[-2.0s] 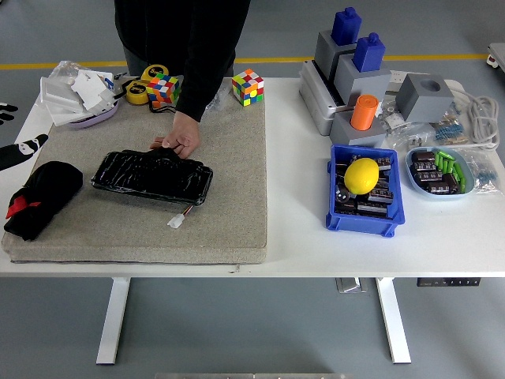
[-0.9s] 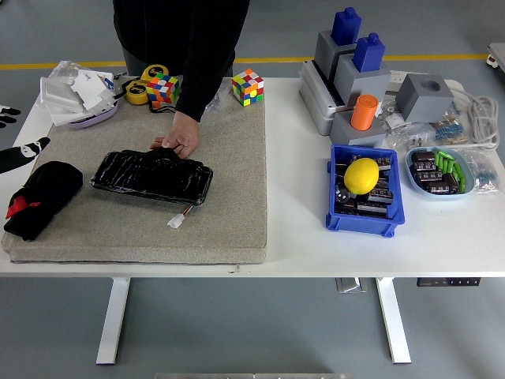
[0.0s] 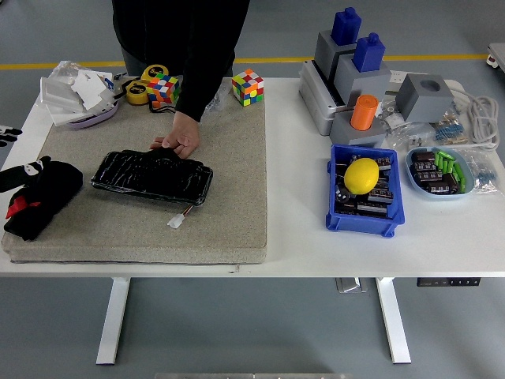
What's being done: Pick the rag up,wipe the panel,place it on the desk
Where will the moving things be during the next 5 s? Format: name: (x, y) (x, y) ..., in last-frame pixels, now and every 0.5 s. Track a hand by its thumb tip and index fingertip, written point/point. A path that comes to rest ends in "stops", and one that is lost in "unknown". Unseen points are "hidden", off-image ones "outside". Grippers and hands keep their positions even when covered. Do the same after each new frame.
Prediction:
black rolled rag with red ribbon: (43, 199) (43, 199) (43, 199) (43, 199) (46, 201) (47, 204) (42, 198) (38, 178) (50, 166) (68, 172) (82, 175)
robot hand: (50, 159)/(22, 132) (64, 182)/(39, 156) (69, 193)/(44, 167) (70, 197)/(47, 168) (68, 201)/(48, 171) (63, 197)/(47, 174) (56, 189)/(43, 168) (50, 167)/(38, 145) (63, 156)/(50, 132) (82, 164)/(69, 139) (95, 166)/(83, 141)

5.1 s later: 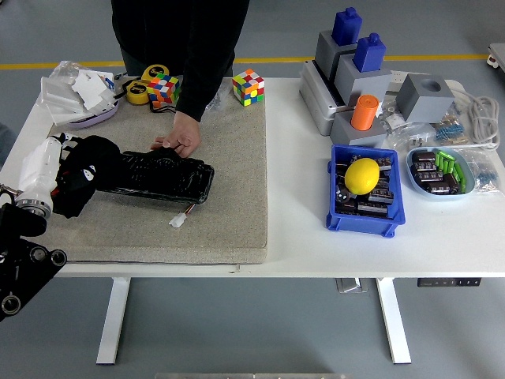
black rolled rag with red ribbon: (84, 175) (103, 171) (125, 175) (155, 181) (178, 185) (176, 187) (158, 182) (140, 179) (119, 179) (100, 174) (82, 173)
robot hand: (98, 166)/(86, 141) (115, 162)/(104, 137) (140, 168)/(130, 142) (171, 174)/(163, 146) (196, 179)/(191, 151) (193, 181)/(188, 152) (174, 175)/(167, 147) (154, 171)/(146, 144) (133, 171)/(123, 144) (112, 166)/(102, 139) (94, 163)/(83, 137)

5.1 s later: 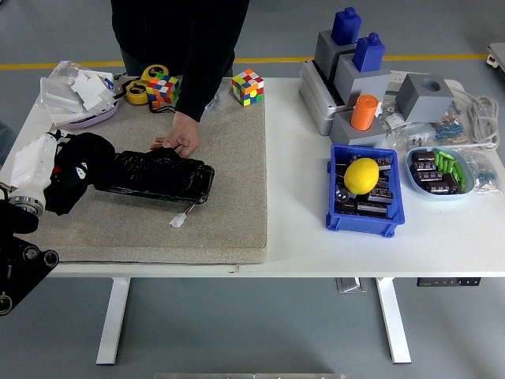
black rolled rag with red ribbon: (79, 172) (105, 175) (137, 182) (161, 185) (168, 186) (154, 184) (128, 181) (99, 175) (105, 176) (143, 183) (161, 187)
robot hand: (91, 163)/(79, 137) (117, 167)/(106, 141) (151, 174)/(143, 147) (177, 179)/(171, 151) (185, 180)/(181, 151) (169, 178)/(164, 149) (141, 173)/(134, 145) (111, 167)/(103, 140) (117, 168)/(108, 142) (158, 177)/(152, 148) (178, 182)/(174, 152)

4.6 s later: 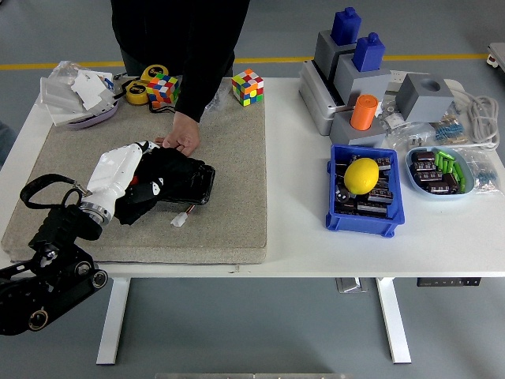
black rolled rag with red ribbon: (151, 185) (163, 188) (167, 186) (145, 183) (110, 180) (74, 174) (47, 170) (39, 179) (41, 191) (45, 198) (52, 197)
robot hand: (167, 178)/(162, 150) (180, 182)/(177, 153) (184, 181)/(181, 152) (161, 177)/(155, 148) (124, 172)/(116, 145) (87, 165)/(76, 139) (59, 160)/(47, 135) (51, 169)/(38, 144) (54, 180)/(40, 156) (59, 183)/(41, 161) (62, 163)/(35, 144)

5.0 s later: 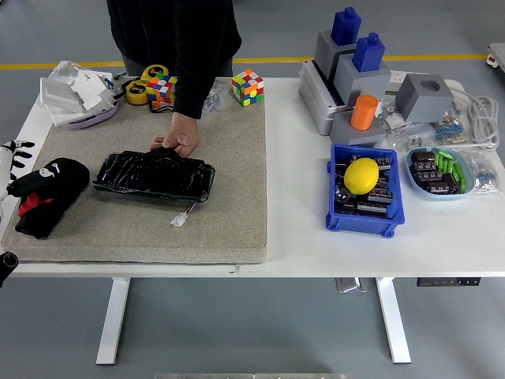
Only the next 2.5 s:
robot hand: (62, 163)/(35, 144) (54, 135)/(20, 119) (43, 116)/(12, 105) (43, 115)/(12, 104) (44, 121)/(13, 109) (42, 123)/(12, 111)

